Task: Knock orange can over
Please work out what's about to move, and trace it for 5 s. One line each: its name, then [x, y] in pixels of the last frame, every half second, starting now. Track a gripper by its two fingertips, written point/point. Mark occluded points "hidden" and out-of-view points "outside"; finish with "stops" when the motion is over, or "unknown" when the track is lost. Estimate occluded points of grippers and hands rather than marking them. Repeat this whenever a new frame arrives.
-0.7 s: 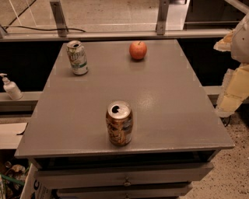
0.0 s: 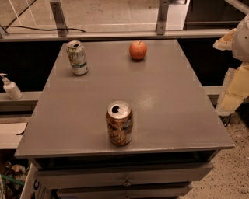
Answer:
robot gripper: [214, 46]/[221, 112] [202, 52]/[210, 115] [190, 58]/[200, 118] [179, 62]/[190, 124] [168, 66]/[179, 129] [159, 70]/[170, 135] [151, 74]/[157, 143] [139, 80]/[142, 147] [131, 84]/[129, 148] [124, 86]/[119, 147] [123, 89]/[115, 144]

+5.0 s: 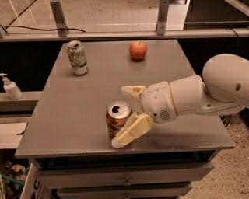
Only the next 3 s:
orange can: [119, 123] [115, 116] [120, 107] [130, 97] [139, 87] [148, 87] [157, 87]
robot gripper: [123, 89]/[115, 144] [122, 78]/[111, 124] [126, 68]/[112, 108] [132, 60]/[116, 94] [138, 52]/[119, 80] [151, 62]/[134, 90] [164, 72]/[149, 101]

